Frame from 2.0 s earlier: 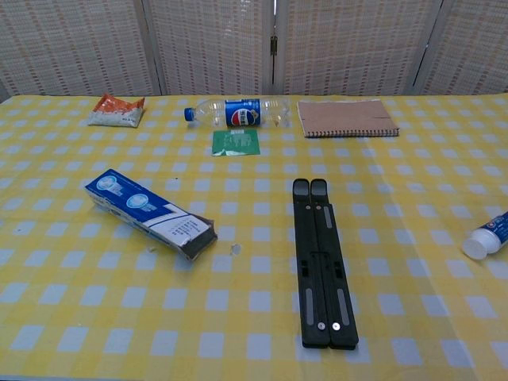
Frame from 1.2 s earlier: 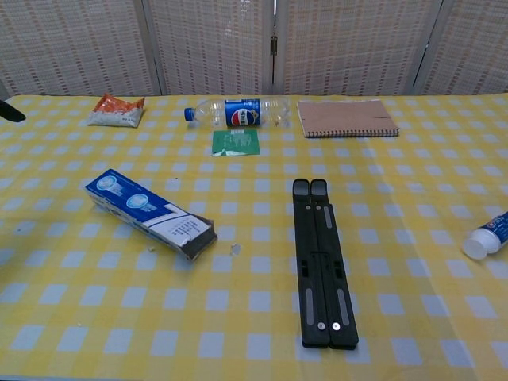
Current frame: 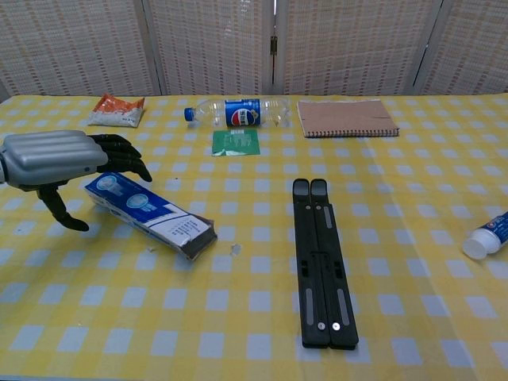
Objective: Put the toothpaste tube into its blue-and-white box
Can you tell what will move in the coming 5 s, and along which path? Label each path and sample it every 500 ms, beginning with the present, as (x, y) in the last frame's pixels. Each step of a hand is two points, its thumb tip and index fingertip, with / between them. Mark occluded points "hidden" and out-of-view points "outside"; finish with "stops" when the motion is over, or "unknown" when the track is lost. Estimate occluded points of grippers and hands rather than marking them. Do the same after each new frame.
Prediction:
blue-and-white toothpaste box: (151, 214) (151, 214) (151, 214) (139, 213) (118, 210) (89, 189) (84, 186) (84, 183) (81, 176) (79, 164) (84, 149)
toothpaste tube with white cap: (498, 231) (498, 231) (498, 231) (498, 231) (498, 231) (498, 231) (498, 231) (498, 231) (494, 230) (488, 202) (456, 134)
left robot hand: (87, 229)/(151, 180) (91, 226)/(153, 185) (95, 221)/(148, 189) (100, 218)/(136, 188) (75, 221)/(111, 184) (45, 217)/(81, 169) (41, 214)/(75, 167) (44, 211)/(78, 164) (38, 205)/(71, 158) (34, 198)/(65, 148) (40, 191)/(68, 137)
right robot hand: outside outside outside outside outside outside (506, 238)/(491, 199) (506, 248)/(474, 214) (498, 246)/(467, 226) (489, 209)/(466, 188) (476, 126)/(456, 108)

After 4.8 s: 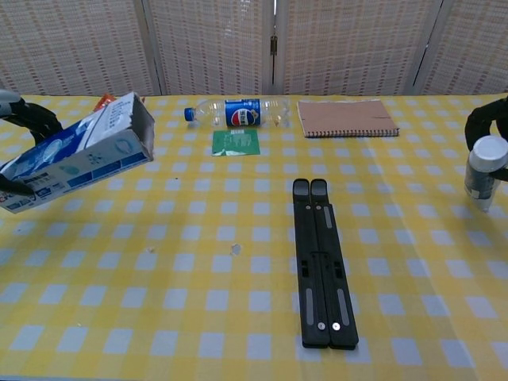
blue-and-white toothpaste box: (79, 155) (92, 141) (121, 138) (139, 127) (144, 117) (154, 120) (160, 120) (165, 120) (167, 120) (167, 94) (161, 77)
toothpaste tube with white cap: (484, 171) (414, 77) (297, 16) (245, 1) (254, 3) (258, 5) (261, 8) (267, 10) (268, 10) (262, 7) (264, 5)
left robot hand: (33, 192)/(62, 141) (49, 189)/(77, 131) (77, 191)/(105, 128) (96, 185)/(124, 119) (101, 179)/(131, 112) (108, 178)/(139, 112) (113, 176)/(145, 111) (116, 176)/(149, 111) (115, 172)/(151, 110) (112, 149)/(145, 88) (100, 119)/(132, 70)
right robot hand: (489, 173)/(472, 151) (456, 56)/(433, 43) outside outside outside outside outside outside outside (325, 0)/(298, 0) outside

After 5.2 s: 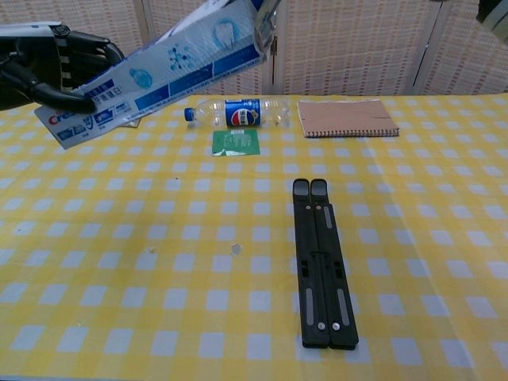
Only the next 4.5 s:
blue-and-white toothpaste box: (159, 71) (169, 63) (165, 25) (142, 14) (83, 9) (46, 10) (87, 50) (122, 178) (133, 223) (134, 233)
left robot hand: (94, 106)/(127, 64) (102, 102)/(131, 60) (106, 67)/(127, 35) (87, 48)/(109, 21) (49, 20)/(75, 3) (15, 9)/(48, 3) (48, 73)/(68, 43) (78, 194)/(89, 161) (94, 233)/(109, 199) (56, 222)/(87, 157)

